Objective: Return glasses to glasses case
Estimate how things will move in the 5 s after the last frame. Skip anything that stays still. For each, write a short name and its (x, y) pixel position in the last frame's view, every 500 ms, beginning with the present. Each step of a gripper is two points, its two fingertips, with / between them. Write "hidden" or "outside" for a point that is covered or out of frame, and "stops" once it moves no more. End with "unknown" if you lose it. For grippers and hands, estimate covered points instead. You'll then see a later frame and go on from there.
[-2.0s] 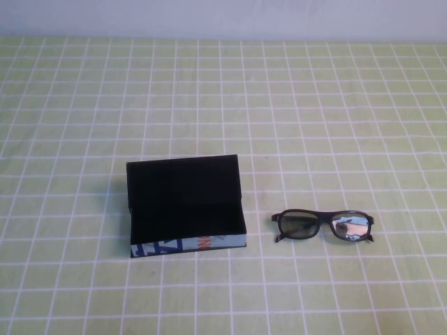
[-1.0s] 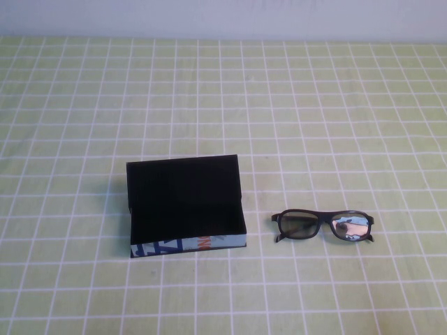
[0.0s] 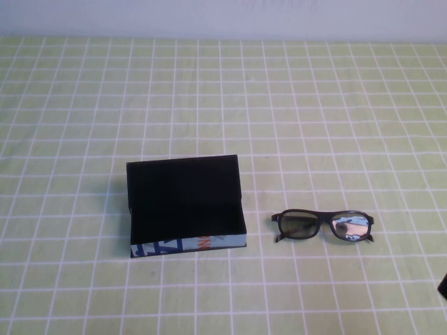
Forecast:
black-framed glasses: (323, 225) (323, 225) (323, 225) (323, 225) (323, 225) (323, 225) (323, 225) (325, 228) (332, 228) (221, 211) (184, 214)
robot's right gripper: outside (421, 307)/(421, 307) (329, 233)/(329, 233) (324, 227)/(321, 202) (329, 227)/(325, 201) (326, 231)/(322, 206) (326, 233)/(322, 212) (328, 234)/(326, 223) (331, 234)/(330, 229) (219, 205)/(218, 200) (187, 220)/(186, 215)

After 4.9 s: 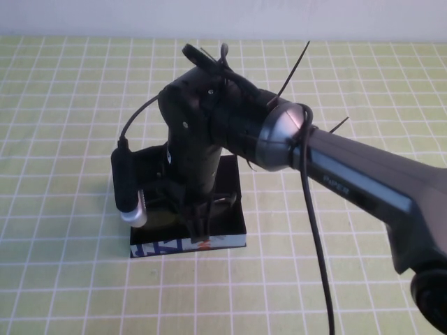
black-framed glasses: (183, 212) (186, 223) (187, 225) (189, 226) (189, 227) (189, 227) (189, 227) (189, 227) (189, 227) (190, 225) (191, 223)
robot's left gripper: outside outside outside outside outside outside outside (97, 277)/(97, 277) (172, 253)/(172, 253) (181, 254)/(181, 254) (181, 254)/(181, 254)
robot's right gripper: (185, 217)/(184, 212) (191, 229)/(190, 224) (191, 231)/(190, 225) (191, 219)/(189, 196) (225, 155)/(226, 155) (238, 140)/(238, 140) (233, 139)/(233, 139) (233, 140)/(233, 140) (237, 118)/(237, 118) (235, 117)/(235, 117) (230, 150)/(230, 150)

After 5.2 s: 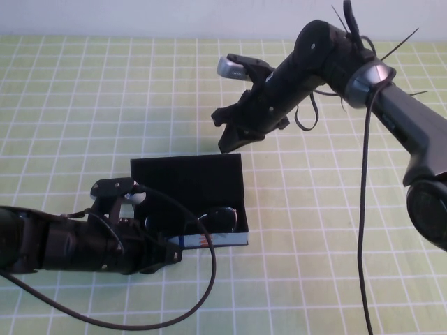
black patterned glasses case: (189, 202) (189, 207) (188, 226) stops
robot's left gripper: (181, 254)/(181, 254) (181, 254)/(181, 254) (172, 252)/(172, 252) (132, 231)/(132, 231) outside outside outside outside outside stops
robot's right gripper: (223, 149)/(223, 149) (215, 167)/(215, 167) (210, 216)/(210, 216) (216, 231)/(216, 231) (238, 175)/(238, 175) (354, 209)/(354, 209) (420, 295)/(420, 295) (443, 264)/(443, 264) outside outside outside

